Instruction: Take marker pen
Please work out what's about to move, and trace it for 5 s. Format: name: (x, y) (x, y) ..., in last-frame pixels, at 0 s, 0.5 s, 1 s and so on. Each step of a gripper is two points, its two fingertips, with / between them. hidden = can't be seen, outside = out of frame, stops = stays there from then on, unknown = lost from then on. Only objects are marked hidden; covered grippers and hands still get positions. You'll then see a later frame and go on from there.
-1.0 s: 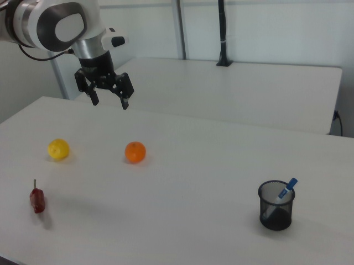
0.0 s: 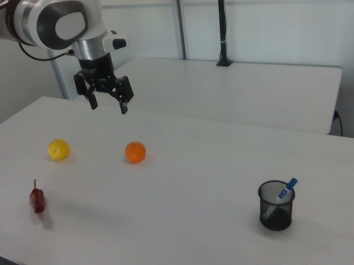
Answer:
blue and white marker pen: (280, 199) (280, 199) (280, 199) (280, 199) (280, 199) (280, 199) (280, 199) (280, 199) (282, 201) (282, 198) (274, 178)
black mesh pen holder: (276, 205) (276, 205) (276, 205) (276, 205) (276, 205) (276, 205) (276, 205) (276, 205) (279, 207) (282, 209) (282, 209)
gripper: (124, 113)/(96, 108) (142, 107)/(114, 103) (192, 87)/(165, 83) (240, 99)/(218, 88) (275, 129)/(256, 116) (292, 156)/(276, 145) (297, 173)/(284, 164) (304, 185)/(291, 175) (303, 192)/(292, 184) (299, 188)/(295, 185) (299, 184)/(295, 181)

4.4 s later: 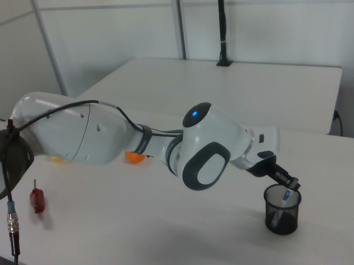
blue and white marker pen: (284, 203) (276, 183) (268, 163) (259, 144) (201, 144) (142, 144) (95, 147) (89, 161) (83, 176) stops
gripper: (299, 189)/(295, 186) (299, 186)/(295, 183) (302, 164)/(298, 161) (274, 128)/(270, 125) (212, 115)/(209, 113) (143, 121)/(139, 119) (105, 137)/(101, 136) (96, 155)/(92, 154) (96, 164)/(92, 163) (103, 165)/(88, 160) (108, 146)/(86, 140)

